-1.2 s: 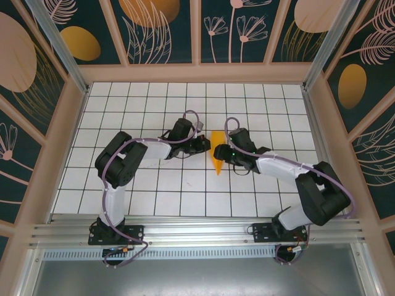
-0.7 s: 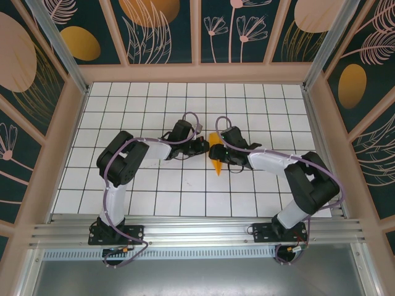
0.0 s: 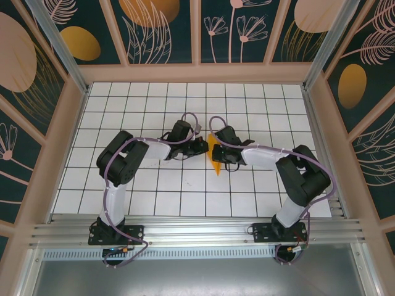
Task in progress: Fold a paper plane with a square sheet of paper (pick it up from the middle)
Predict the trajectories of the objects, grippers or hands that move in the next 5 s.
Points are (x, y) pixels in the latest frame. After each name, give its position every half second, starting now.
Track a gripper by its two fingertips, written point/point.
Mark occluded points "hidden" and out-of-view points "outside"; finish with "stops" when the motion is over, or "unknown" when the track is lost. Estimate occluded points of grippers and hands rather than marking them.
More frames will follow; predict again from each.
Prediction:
orange paper plane: (215, 152) (213, 151) (211, 150) (209, 147) (202, 125) stops
robot's left gripper: (209, 148)/(209, 148) (186, 138)/(191, 136) (172, 137)/(180, 133) (155, 136)/(171, 128) (141, 143)/(158, 133) (141, 143)/(158, 133) (141, 144)/(158, 134) (126, 129)/(145, 118) (94, 139)/(115, 126) (89, 149)/(110, 138) (99, 139)/(121, 133)
robot's right gripper: (216, 155)/(218, 156) (215, 153)/(216, 154) (212, 154)/(215, 154) (210, 151)/(211, 151) (205, 126)/(205, 126) (202, 129)/(205, 129) (200, 130)/(206, 130) (199, 104)/(214, 105) (267, 107)/(288, 118) (285, 133)/(305, 144) (277, 132)/(297, 139)

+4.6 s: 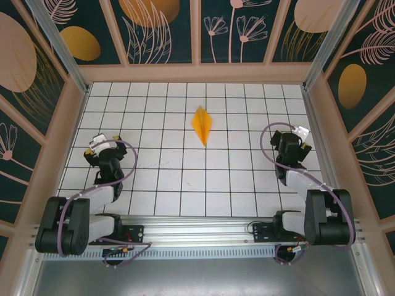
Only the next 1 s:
robot's left gripper: (92, 148)/(113, 138) (101, 139)/(123, 134) (103, 138)/(124, 133)
robot's right gripper: (283, 133)/(303, 143) (275, 131)/(296, 138) (268, 132)/(289, 136)

